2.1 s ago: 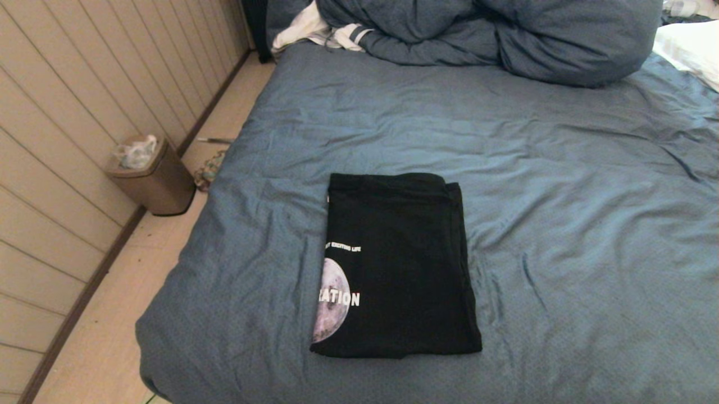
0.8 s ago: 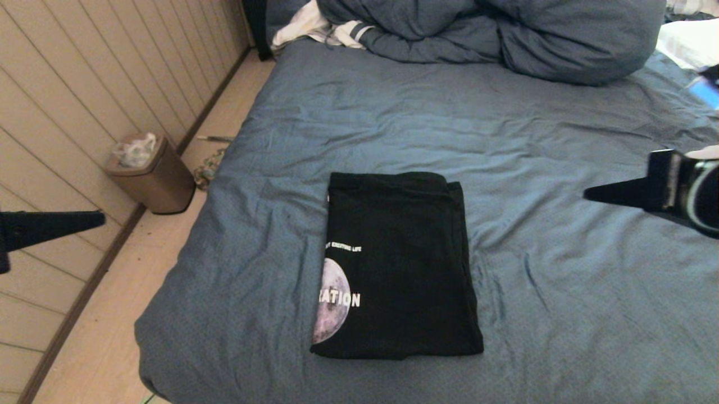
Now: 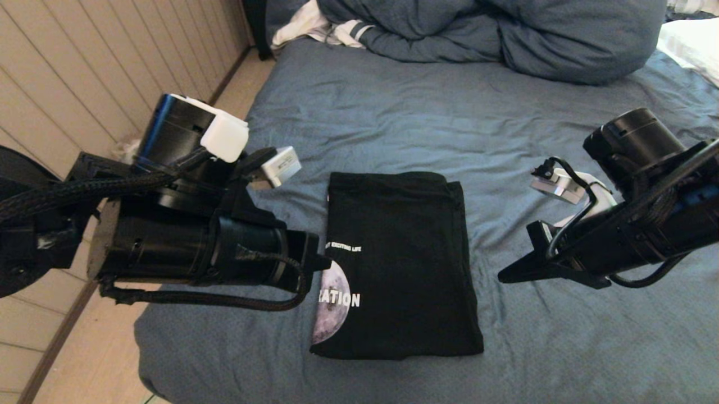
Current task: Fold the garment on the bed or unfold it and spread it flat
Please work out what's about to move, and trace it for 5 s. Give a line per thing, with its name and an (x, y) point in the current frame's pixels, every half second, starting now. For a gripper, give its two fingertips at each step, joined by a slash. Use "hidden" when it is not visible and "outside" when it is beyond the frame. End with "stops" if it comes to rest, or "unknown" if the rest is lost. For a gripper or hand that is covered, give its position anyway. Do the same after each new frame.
black T-shirt: (397, 267) (397, 267) (397, 267) (397, 267) (397, 267) (397, 267) (396, 267) (395, 263) (390, 259) (380, 255) (364, 253)
robot's left gripper: (328, 262)/(329, 262) (377, 230)/(378, 230) (440, 245)/(440, 245) (436, 246)/(472, 258) (428, 241)/(480, 259) (435, 248)/(473, 262) (456, 247)/(457, 248) (429, 229)/(430, 230) (352, 206)/(353, 206) (294, 182)/(294, 183) (242, 205)/(243, 205)
robot's right gripper: (498, 278)/(500, 279) (496, 245)/(497, 246) (526, 228)/(528, 229) (536, 235)/(538, 236) (542, 241)/(543, 242) (540, 244)/(542, 244) (536, 244)/(537, 244) (533, 243)/(535, 244) (532, 239)/(533, 240) (525, 238)/(527, 239) (518, 238)/(520, 238)

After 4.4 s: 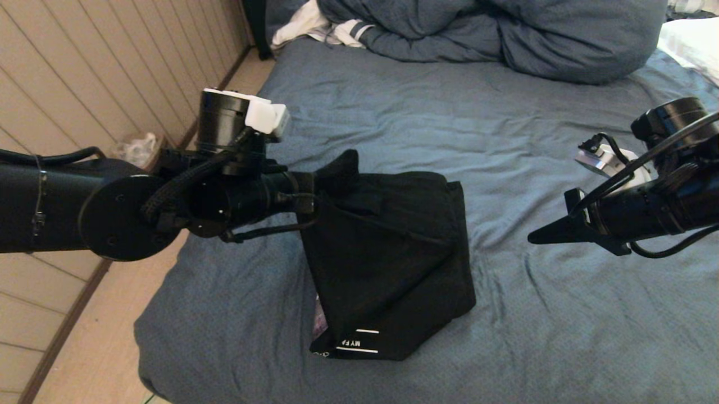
black T-shirt: (383, 255) (367, 254) (353, 253) (343, 255) (337, 257) (330, 258) stops
robot's left gripper: (304, 184)/(305, 184) (252, 199)/(253, 199) (199, 212)/(200, 212) (180, 241)/(181, 241) (162, 262)/(163, 261) (163, 271)/(164, 271) (152, 244)/(153, 244) (147, 254)/(175, 251) (174, 171)/(207, 167) (313, 141)/(313, 141) (368, 156)/(369, 156)
robot's right gripper: (527, 239)/(528, 240) (519, 238)/(520, 238) (518, 238)/(520, 239) (513, 240)/(514, 240) (512, 240)/(513, 241) (510, 242)/(511, 243) (510, 241)/(511, 242) (510, 242)/(511, 243) (511, 238)/(512, 239) (511, 228)/(512, 229) (511, 231)/(512, 231)

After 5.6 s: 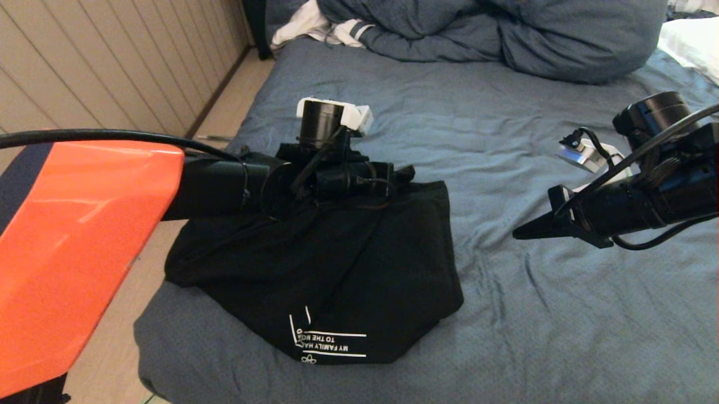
robot's left gripper: (381, 174)/(395, 176) (375, 181)/(409, 186) (377, 184)/(400, 188) (386, 193)/(386, 193) (379, 165)/(379, 165) (329, 144)/(330, 144) (248, 129)/(248, 129) (203, 137)/(204, 137) (205, 153)/(205, 153) (216, 156)/(216, 156) (223, 159)/(224, 159)
robot's right gripper: (512, 234)/(514, 235) (506, 230)/(507, 230) (502, 233)/(503, 234) (501, 237)/(502, 237) (501, 234)/(502, 235) (502, 232)/(503, 233) (501, 231)/(502, 231) (495, 229)/(496, 230) (487, 229)/(488, 229) (455, 201)/(470, 205) (426, 193)/(453, 200)

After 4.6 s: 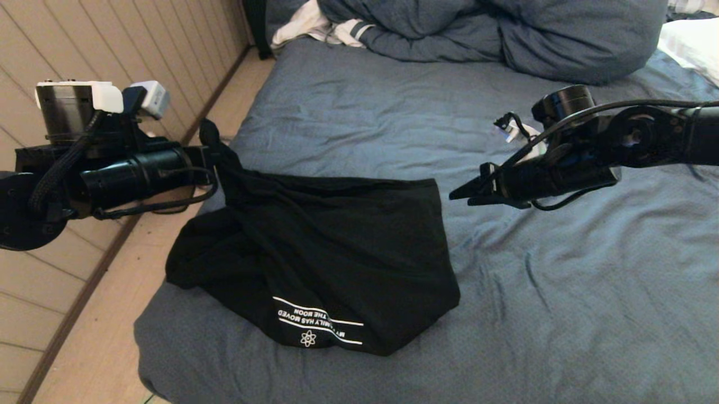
black T-shirt: (318, 250) (318, 251) (319, 251) (318, 249) (318, 246) (321, 246) (325, 258) (322, 285) (323, 304) (327, 309) (328, 310)
robot's left gripper: (218, 158)/(219, 157) (224, 160)/(225, 160) (226, 161)/(227, 161) (226, 162)/(227, 162) (209, 138)/(210, 138) (170, 149)/(171, 149) (149, 206)/(150, 206) (138, 308)/(138, 309) (151, 376)/(152, 377) (131, 365)/(160, 390) (146, 280)/(175, 294)
robot's right gripper: (449, 196)/(467, 202) (422, 191)/(450, 198) (402, 181)/(429, 189) (415, 184)/(416, 185) (426, 168)/(427, 169) (457, 171)/(459, 172) (486, 226)/(487, 226) (511, 326)/(511, 325) (509, 398)/(511, 397) outside/(520, 393) (480, 294)/(497, 285)

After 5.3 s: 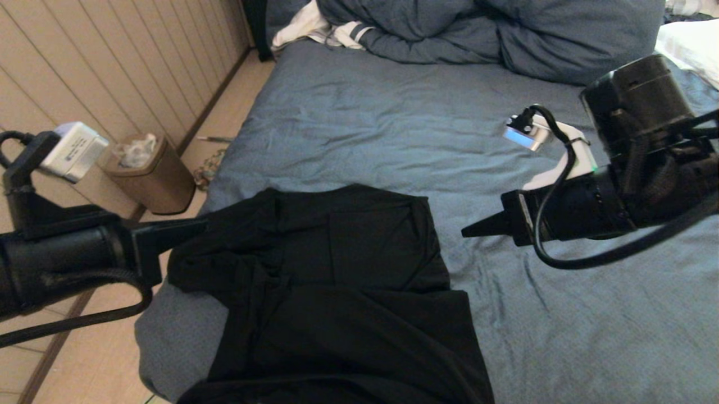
black T-shirt: (328, 310) (328, 310) (328, 310) (328, 310) (328, 310) (328, 310) (328, 310) (331, 303) (334, 296) (336, 291) (338, 286)
robot's left gripper: (203, 222)/(204, 223) (242, 184)/(242, 184) (243, 183)/(244, 183) (247, 190)/(248, 190) (241, 188)/(266, 192) (243, 197)/(276, 202) (252, 202)/(274, 206) (264, 199)/(265, 199) (266, 165)/(268, 165) (264, 142)/(265, 142) (272, 138)/(273, 138)
robot's right gripper: (462, 233)/(464, 233) (427, 201)/(429, 201) (414, 196)/(415, 195) (410, 202)/(412, 201) (401, 197)/(425, 195) (394, 199)/(429, 197) (397, 209)/(422, 207) (404, 204)/(406, 204) (414, 169)/(416, 169) (421, 144)/(423, 144) (416, 143)/(418, 143)

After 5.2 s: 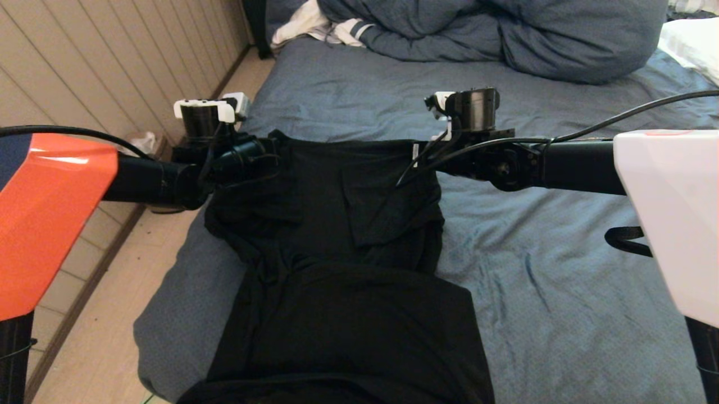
robot's left gripper: (276, 144)/(277, 144) (270, 154)/(287, 153) (237, 122)/(270, 119) (217, 171)/(235, 170) (200, 264)/(201, 264) (190, 315)/(191, 316) (195, 319)/(196, 319) (198, 310)/(199, 310) (203, 301)/(204, 301) stops
robot's right gripper: (414, 148)/(416, 148) (405, 154)/(425, 153) (404, 138)/(441, 137) (450, 153)/(463, 153) (468, 223)/(469, 223) (454, 269)/(474, 266) (426, 300)/(465, 291) (432, 314)/(455, 308) (481, 339)/(483, 339) outside outside

